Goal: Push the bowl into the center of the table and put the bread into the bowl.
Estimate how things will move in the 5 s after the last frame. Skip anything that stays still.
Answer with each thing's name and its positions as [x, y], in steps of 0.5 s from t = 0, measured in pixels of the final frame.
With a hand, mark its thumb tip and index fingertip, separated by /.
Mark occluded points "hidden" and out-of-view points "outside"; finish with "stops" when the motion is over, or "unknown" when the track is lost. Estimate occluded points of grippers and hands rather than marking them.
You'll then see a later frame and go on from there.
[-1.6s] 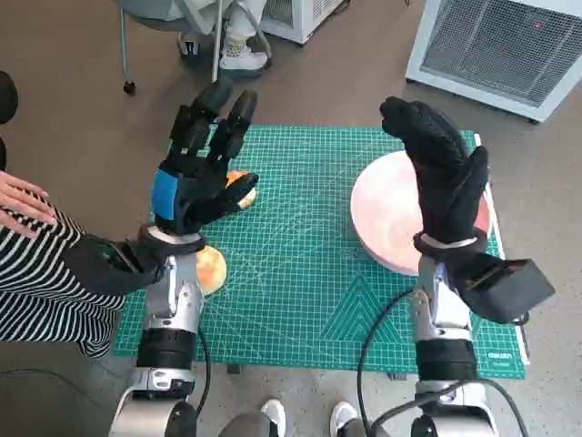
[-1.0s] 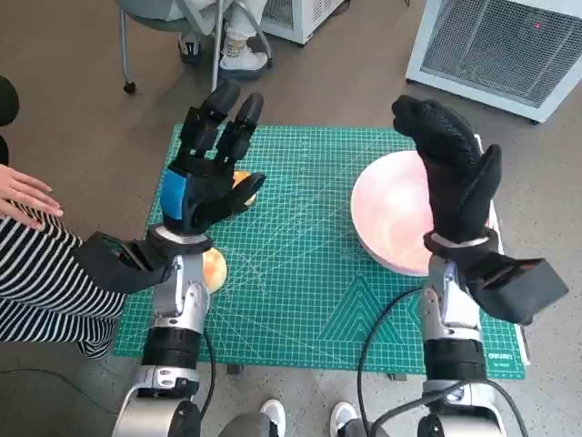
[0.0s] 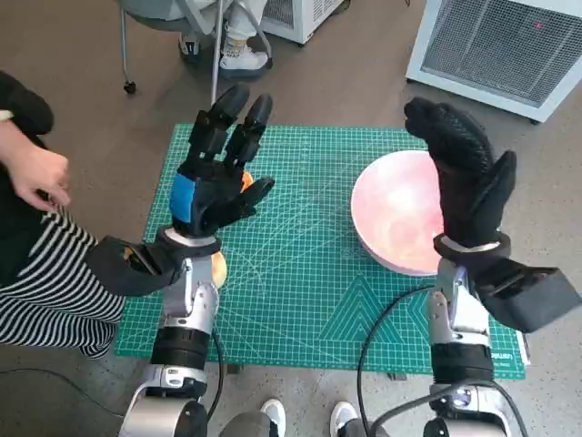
pink bowl: [421, 213] [421, 213] [421, 213] [421, 213] [421, 213] [411, 214] [385, 217] [362, 219] [345, 221] [339, 222] [339, 222]
left robot hand: [271, 181]/[266, 97] [273, 182]/[272, 98] [274, 182]/[276, 98] [272, 181]/[275, 96] [269, 181]/[274, 95] [265, 180]/[271, 94] [260, 180]/[265, 94] [255, 181]/[258, 97] stops
right robot hand: [510, 154]/[413, 103] [549, 157]/[469, 104] [578, 161]/[514, 110] [569, 171]/[514, 135] [559, 180]/[514, 160] [539, 182]/[500, 172] [504, 174]/[464, 164] [473, 166]/[433, 158] [452, 159]/[412, 154] [468, 146]/[426, 139] [492, 148]/[437, 128]
human hand: [54, 210]/[68, 202] [74, 209]/[86, 203] [87, 210]/[96, 206] [69, 217]/[77, 214] [50, 225]/[59, 223] [41, 235]/[50, 234] [45, 248]/[56, 246] [33, 295]/[47, 291] outside outside outside

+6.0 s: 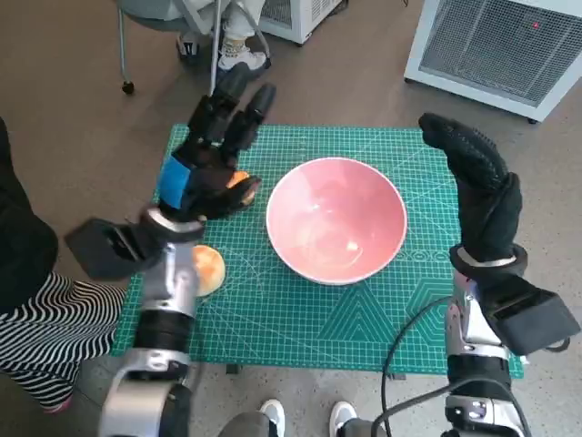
left robot hand: [257, 181]/[270, 87] [224, 158]/[226, 58] [197, 149]/[201, 56] [204, 170]/[223, 93] [212, 185]/[231, 119] [217, 202]/[237, 144] [221, 214]/[241, 158] [225, 217]/[242, 164] [224, 215]/[247, 172] [224, 215]/[250, 176] [224, 215]/[251, 177]
right robot hand: [515, 176]/[426, 118] [517, 179]/[428, 119] [517, 180]/[428, 118] [518, 185]/[430, 122] [525, 189]/[436, 126] [527, 191]/[437, 129] [529, 194]/[439, 132] [531, 195]/[441, 133] [538, 200]/[445, 136] [546, 202]/[451, 137] [548, 204]/[452, 139]
human hand: outside outside outside outside outside [2, 309]/[14, 295] [3, 282]/[22, 278] [3, 273]/[22, 269] [11, 260]/[31, 253] [21, 248]/[36, 239] [28, 235]/[42, 227]

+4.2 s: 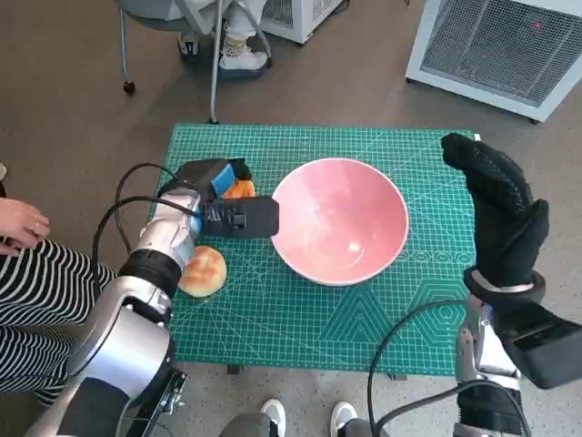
long striped bread: [223, 194] [223, 194] [223, 194] [270, 195] [316, 195] [354, 200] [352, 223] [344, 239] stops
left robot hand: [224, 215]/[249, 176] [224, 215]/[250, 177] [224, 215]/[251, 177] [267, 216]/[300, 180] [310, 217]/[348, 182] [345, 223]/[388, 190] [343, 243]/[389, 207] [323, 249]/[380, 190] [280, 236]/[341, 165] [203, 238]/[257, 158] [188, 269]/[244, 191]
right robot hand: [543, 202]/[448, 137] [548, 202]/[452, 137] [548, 205]/[452, 140] [548, 207]/[452, 142] [548, 209]/[451, 144] [549, 211]/[452, 146] [553, 215]/[454, 147] [555, 215]/[456, 146] [551, 214]/[453, 146] stops
human hand: [17, 253]/[35, 244] [23, 244]/[36, 235] [31, 229]/[46, 222] [36, 218]/[51, 213] [41, 208]/[55, 203] [43, 201]/[57, 196] [38, 202]/[52, 199] [35, 204]/[49, 203] [35, 208]/[48, 207] [47, 202]/[63, 200] [51, 204]/[66, 201]

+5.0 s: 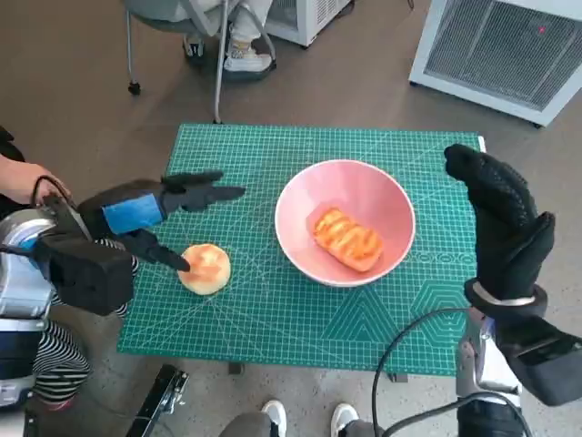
round bread bun: [201, 269] [201, 269] [201, 269] [201, 269] [201, 269] [202, 272] [200, 275] [199, 274] [201, 268] [216, 247] [257, 219]
left robot hand: [188, 269]/[244, 191] [191, 280]/[242, 208] [195, 290]/[241, 224] [199, 285]/[240, 220] [202, 287]/[241, 240] [205, 287]/[234, 258] [205, 288]/[227, 268] [204, 287]/[225, 268] [206, 282]/[227, 263] [221, 263]/[242, 243] [260, 237]/[284, 218]
right robot hand: [549, 215]/[451, 148] [553, 215]/[454, 148] [557, 215]/[457, 147] [567, 214]/[462, 146] [568, 215]/[463, 147] [567, 214]/[463, 147] [567, 212]/[462, 147] [566, 212]/[461, 147] [565, 212]/[460, 147] [565, 214]/[460, 149] [565, 219]/[462, 152]
human hand: [51, 204]/[66, 201] [46, 206]/[61, 203] [42, 208]/[55, 206] [45, 211]/[62, 208] [53, 213]/[68, 209] [57, 217]/[70, 214] [56, 221]/[69, 218] outside outside outside outside

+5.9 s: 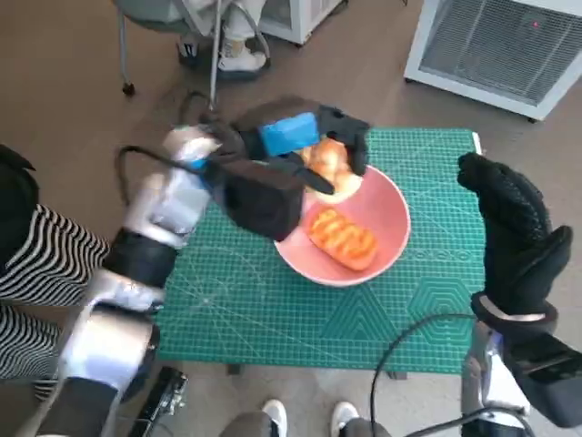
round bread bun: [330, 170] [349, 192] [353, 211] [353, 204] stops
left robot hand: [332, 191]/[359, 173] [354, 210]/[381, 194] [354, 220]/[402, 168] [341, 191]/[380, 107] [292, 151]/[315, 52] [279, 167]/[304, 56] [267, 182]/[292, 59] [255, 194]/[282, 61] [249, 190]/[275, 61] stops
right robot hand: [567, 229]/[466, 157] [573, 228]/[471, 155] [577, 222]/[476, 150] [580, 203]/[480, 132] [580, 179]/[482, 109] [574, 161]/[470, 94] [567, 143]/[458, 79] [560, 128]/[447, 68] [554, 127]/[442, 68] stops

